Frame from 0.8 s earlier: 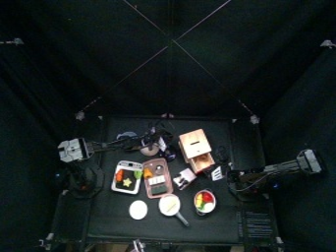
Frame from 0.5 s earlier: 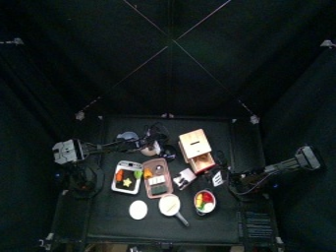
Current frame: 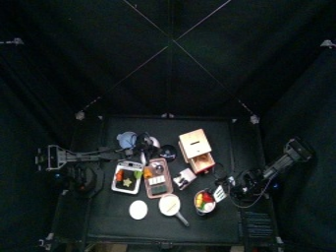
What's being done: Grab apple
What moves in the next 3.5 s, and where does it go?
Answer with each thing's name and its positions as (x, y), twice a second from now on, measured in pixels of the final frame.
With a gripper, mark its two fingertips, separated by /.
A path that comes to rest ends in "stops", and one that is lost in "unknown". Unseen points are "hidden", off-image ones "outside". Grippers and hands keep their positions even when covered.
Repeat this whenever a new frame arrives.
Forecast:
robot's left gripper: (162, 148)/(164, 154) (153, 147)/(155, 154) stops
robot's right gripper: (205, 191)/(212, 184) (205, 201)/(212, 191) (204, 204)/(211, 194) (203, 205)/(210, 196) (202, 205)/(209, 196) stops

